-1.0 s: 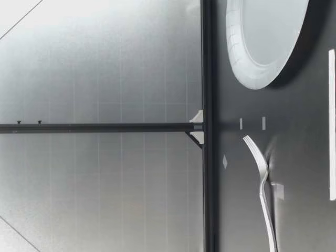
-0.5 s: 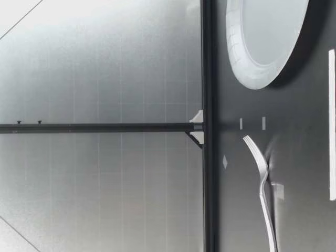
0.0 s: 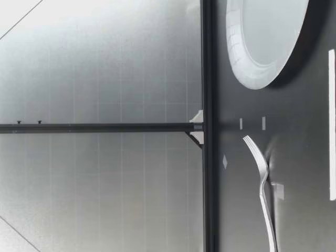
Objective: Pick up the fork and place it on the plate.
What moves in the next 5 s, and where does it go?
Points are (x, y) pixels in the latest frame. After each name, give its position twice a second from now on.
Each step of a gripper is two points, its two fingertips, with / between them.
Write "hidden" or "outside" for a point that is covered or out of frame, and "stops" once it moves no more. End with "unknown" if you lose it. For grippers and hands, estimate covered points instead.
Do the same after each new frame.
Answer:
white plastic fork: (264, 192) (264, 192) (264, 192) (264, 192) (265, 194) (225, 183) (139, 165) (9, 153) (5, 142) (3, 140) (2, 137)
robot's left gripper: outside (193, 221)/(205, 223) (232, 188)/(248, 190) (245, 184)/(262, 186) (249, 186)/(258, 187) (259, 190)/(263, 191) (119, 147)/(119, 146) outside outside outside outside
robot's right gripper: outside outside outside outside outside outside (90, 4)/(96, 11) (49, 87)/(64, 87) (35, 126)/(60, 122) (47, 129)/(68, 124) (50, 132)/(59, 130)

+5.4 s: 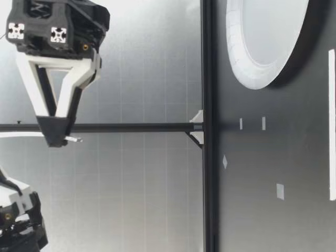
white plastic fork: (1, 135) (43, 110) (86, 85) (207, 2) hidden hidden hidden hidden hidden hidden hidden
robot's left gripper: outside outside (21, 195)/outside (38, 206)/(8, 229) (43, 208)/(16, 231) (52, 213)/(29, 237) (52, 213)/(29, 236) (54, 221)/(31, 248) (54, 230)/outside (28, 234)/outside (14, 239)/outside
robot's right gripper: (53, 132)/(55, 131) (56, 131)/(58, 131) (123, 44)/(124, 44) outside outside outside outside outside outside outside outside

